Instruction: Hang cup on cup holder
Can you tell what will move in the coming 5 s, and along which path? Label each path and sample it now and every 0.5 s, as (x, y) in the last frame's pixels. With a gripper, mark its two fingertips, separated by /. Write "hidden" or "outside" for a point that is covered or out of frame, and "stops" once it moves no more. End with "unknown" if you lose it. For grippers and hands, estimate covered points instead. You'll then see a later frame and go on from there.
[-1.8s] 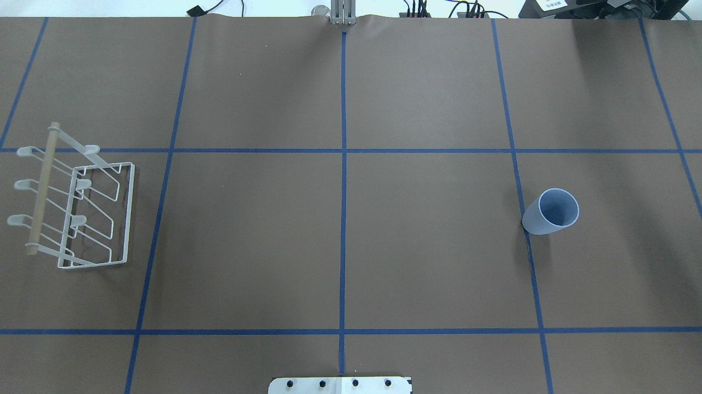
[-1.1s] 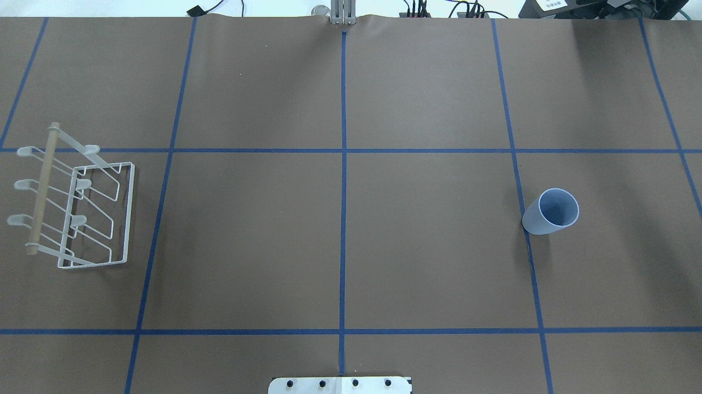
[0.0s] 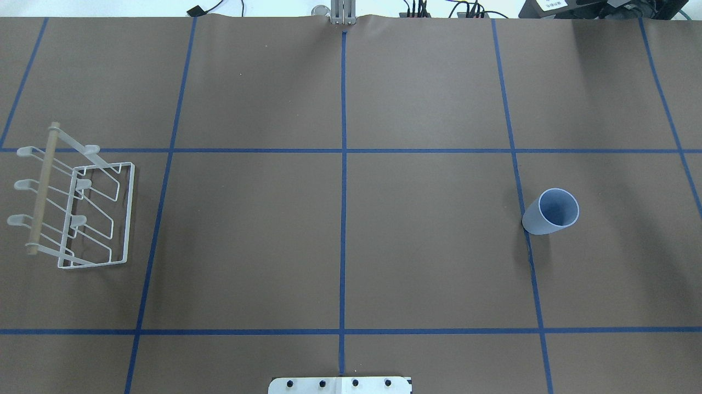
light blue cup: (551, 211) (551, 211) (551, 211) (551, 211) (551, 211) (551, 211) (550, 209) (540, 196) (495, 161) (426, 145) (376, 147)
robot's left gripper: outside outside outside outside outside outside outside outside outside outside (35, 76)/(62, 76)
robot's right gripper: outside outside (645, 148)/(681, 130) (578, 171)/(613, 154) (559, 195)/(593, 178) (556, 205)/(587, 189) (566, 203)/(571, 201) (556, 190)/(558, 189) (498, 153)/(501, 153) (440, 148)/(442, 148) (410, 149)/(412, 149)

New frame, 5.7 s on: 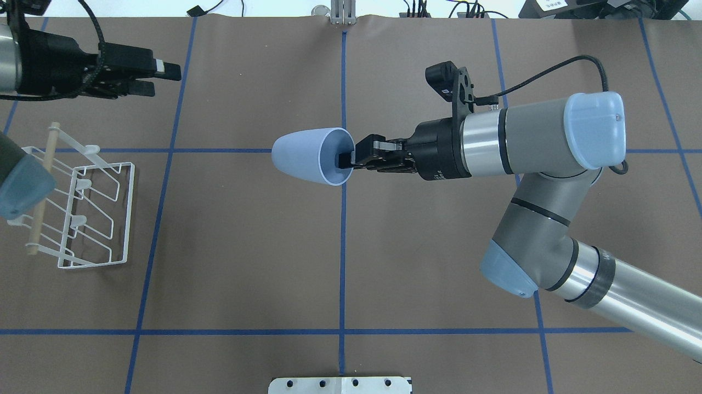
light blue cup: (314, 155) (302, 139) (298, 126) (293, 119) (293, 129) (292, 135) (287, 129) (287, 134) (286, 138) (286, 137) (281, 117)
robot's left gripper: (158, 89)/(181, 75) (203, 110)/(220, 73) (225, 133)/(223, 84) (244, 140)/(236, 89) (252, 130)/(238, 70) (262, 147)/(247, 86) (271, 160)/(256, 99) (274, 156)/(258, 95) (274, 156)/(258, 99) (274, 154)/(261, 106) (271, 143)/(258, 96)
robot's right gripper: (339, 162)/(341, 163) (321, 152)/(322, 153) (325, 142)/(326, 144) (318, 142)/(318, 145) (323, 165)/(323, 167) (316, 156)/(317, 159) (313, 155)/(313, 157) (311, 161)/(311, 164) (313, 164)/(313, 166) (315, 148)/(316, 175) (355, 101)/(351, 153)

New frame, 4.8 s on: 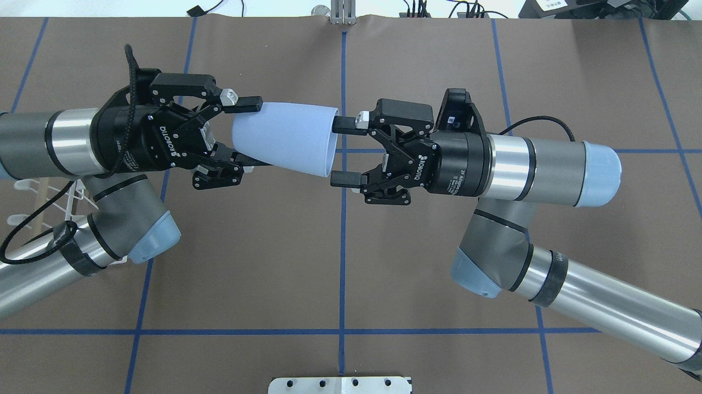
light blue cup: (286, 137) (270, 88) (230, 23) (184, 12) (108, 32) (46, 98) (63, 115) (78, 126) (87, 131) (92, 135) (95, 140)
robot's left gripper: (273, 154)/(260, 106) (258, 103)/(244, 55) (205, 25)/outside (117, 3)/outside (34, 37)/(75, 30) (12, 84)/(56, 83) (39, 108)/(80, 105) (53, 115)/(93, 112) (64, 120)/(103, 118) (71, 123)/(107, 121) (75, 133)/(112, 131)
robot's right gripper: (330, 127)/(329, 174) (382, 88)/(378, 132) (413, 78)/(429, 99) (500, 55)/(530, 60) (596, 54)/(633, 46) (660, 83)/(699, 73) (674, 101)/outside (674, 101)/outside (674, 101)/outside (673, 99)/outside (670, 95)/outside

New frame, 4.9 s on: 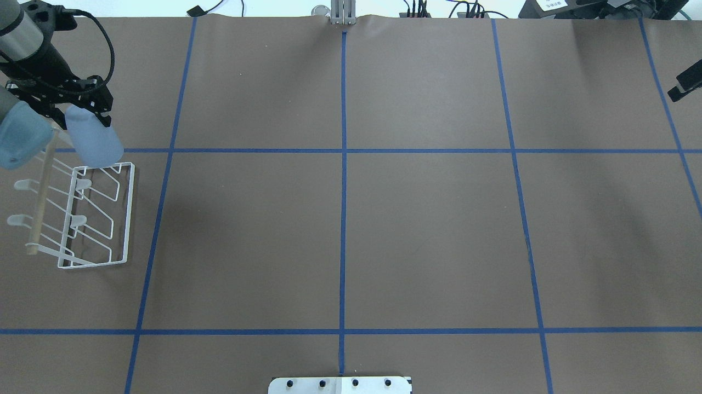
light blue cup: (94, 138) (96, 149) (102, 154) (108, 158) stops
robot's left gripper: (74, 131)/(111, 129) (76, 138)/(112, 137) (71, 137)/(115, 136) (57, 118)/(106, 117) outside/(16, 78) outside outside outside outside outside outside
robot's right gripper: (671, 95)/outside (669, 95)/outside (668, 95)/outside (668, 92)/outside (688, 81)/outside outside outside outside outside outside outside

